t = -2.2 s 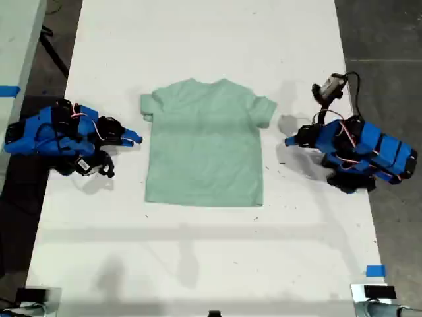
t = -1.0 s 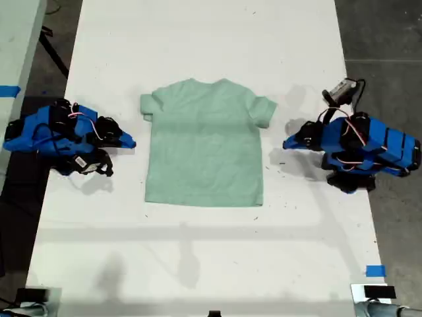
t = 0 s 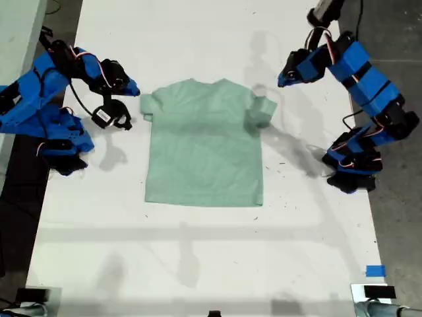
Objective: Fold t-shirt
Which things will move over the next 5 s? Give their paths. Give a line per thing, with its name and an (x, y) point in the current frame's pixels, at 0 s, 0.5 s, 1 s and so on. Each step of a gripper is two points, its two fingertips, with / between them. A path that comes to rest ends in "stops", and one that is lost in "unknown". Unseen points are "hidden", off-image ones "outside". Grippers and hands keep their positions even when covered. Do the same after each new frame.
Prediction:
mint green t-shirt: (206, 141) (206, 141) (206, 141) (210, 139) (216, 136) (214, 138) (212, 139) (212, 139) (212, 139) (212, 139) (207, 136)
robot's left gripper: (137, 94)/(137, 94) (139, 95)/(140, 94) (139, 96)/(140, 96) (140, 97)/(140, 97) (140, 97)/(140, 97) (140, 97)/(140, 97) (138, 98)/(139, 98) (138, 99)/(142, 99) (143, 100)/(154, 97) (147, 88)/(159, 87) (154, 97)/(166, 97)
robot's right gripper: (283, 83)/(282, 82) (288, 83)/(269, 82) (284, 96)/(267, 97) (278, 101)/(275, 101) (279, 95)/(278, 95) (245, 90)/(245, 90) (227, 107)/(226, 107) (231, 85)/(219, 84) (269, 90)/(261, 90) (273, 105)/(266, 105) (278, 106)/(272, 106)

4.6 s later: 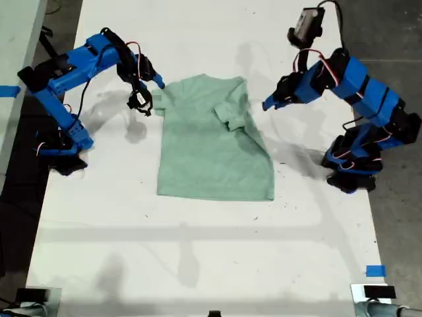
mint green t-shirt: (212, 139) (206, 136) (200, 132) (199, 132) (200, 134) (200, 134) (200, 134) (200, 134) (202, 134) (210, 137) (212, 139)
robot's left gripper: (149, 89)/(161, 89) (154, 99)/(166, 99) (153, 92)/(154, 92) (159, 71)/(159, 71) (199, 86)/(200, 86) (209, 81)/(218, 80) (170, 83)/(181, 84) (165, 122)/(176, 125) stops
robot's right gripper: (275, 106)/(268, 105) (279, 106)/(273, 106) (286, 108)/(279, 107) (288, 109)/(282, 108) (291, 120)/(285, 118) (292, 126)/(286, 124) (283, 137)/(274, 136) (267, 150)/(256, 150) (259, 163)/(250, 164) (270, 158)/(269, 158) (244, 158)/(243, 158)

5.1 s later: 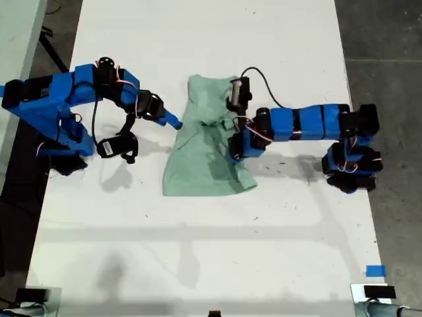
mint green t-shirt: (210, 139) (210, 139) (210, 139) (210, 139) (209, 139) (200, 141) stops
robot's left gripper: (167, 124)/(177, 127) (166, 124)/(176, 127) (160, 138)/(170, 141) (158, 165)/(168, 168) (161, 171)/(171, 174) (154, 161)/(154, 161) (166, 159)/(166, 160) (180, 171)/(190, 175) (150, 138)/(167, 144) (137, 159)/(151, 165) (146, 172)/(158, 178)
robot's right gripper: (236, 160)/(235, 160) (231, 168)/(217, 170) (246, 146)/(231, 148) (262, 137)/(249, 138) (268, 134)/(256, 134) (271, 135)/(260, 136) (271, 135)/(259, 135) (270, 137)/(260, 137) (273, 141)/(263, 141) (260, 167)/(249, 169) (230, 180)/(216, 183)

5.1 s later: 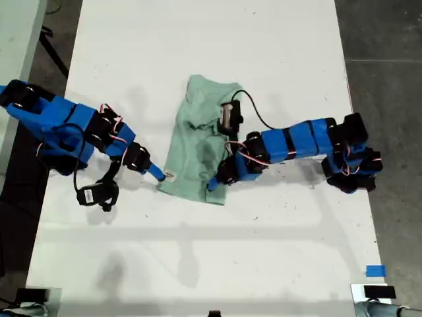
mint green t-shirt: (201, 141) (201, 141) (201, 140) (205, 146) (210, 157) (211, 146) (213, 138) (217, 130) (220, 127) stops
robot's left gripper: (147, 174)/(160, 180) (152, 183)/(165, 190) (159, 180)/(160, 181) (163, 194)/(164, 194) (168, 202)/(168, 203) (171, 168)/(172, 169) (182, 120)/(183, 121) (189, 111)/(190, 112) (188, 91)/(200, 95) (153, 60)/(164, 61) (133, 115)/(133, 115)
robot's right gripper: (228, 183)/(213, 186) (229, 193)/(216, 198) (220, 197)/(218, 198) (226, 201)/(224, 201) (232, 209)/(230, 210) (228, 177)/(226, 177) (237, 144)/(235, 144) (244, 125)/(242, 125) (252, 106)/(234, 105) (293, 87)/(282, 83) (293, 134)/(293, 134)

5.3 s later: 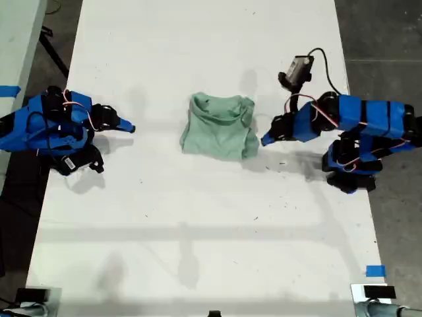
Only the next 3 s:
robot's left gripper: (132, 130)/(132, 130) (136, 137)/(136, 137) (136, 138)/(136, 138) (136, 138)/(136, 138) (136, 138)/(137, 138) (134, 141)/(137, 141) (134, 142)/(137, 141)
robot's right gripper: (265, 141)/(265, 141) (215, 137)/(215, 137) (214, 135)/(214, 135) (232, 98)/(231, 98) (250, 65)/(249, 65) (288, 137)/(288, 137) (286, 157)/(285, 156)

